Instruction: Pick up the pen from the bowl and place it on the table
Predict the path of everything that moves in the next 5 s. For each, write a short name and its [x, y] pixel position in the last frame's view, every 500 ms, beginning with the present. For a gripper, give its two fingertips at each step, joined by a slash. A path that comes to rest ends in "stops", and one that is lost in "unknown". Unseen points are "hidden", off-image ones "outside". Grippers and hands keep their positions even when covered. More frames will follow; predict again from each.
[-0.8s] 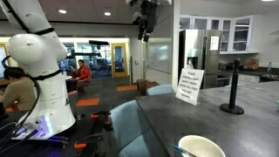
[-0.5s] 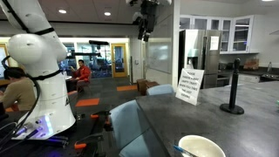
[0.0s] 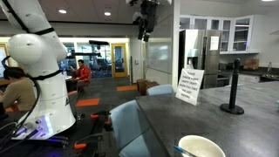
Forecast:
gripper: [146, 42]/[140, 40] [158, 41]/[152, 40] [198, 55]/[184, 54] [209, 103]/[192, 91] [204, 128]/[188, 111] [200, 141]/[185, 123] [198, 150]/[184, 132] [197, 155]/[185, 138] outside/[189, 143] outside/[189, 148] outside/[194, 155]

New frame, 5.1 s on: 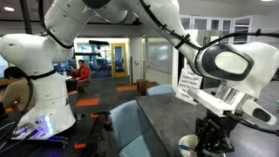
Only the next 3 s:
blue pen: [196, 153] [194, 118] [202, 96] [198, 106] [197, 115] [200, 122] [202, 126]
gripper: outside/[197, 154] [198, 122]/[195, 120] [206, 99]/[204, 97] [199, 107]/[198, 106] [201, 115]/[200, 112] [198, 92]/[195, 87] unknown

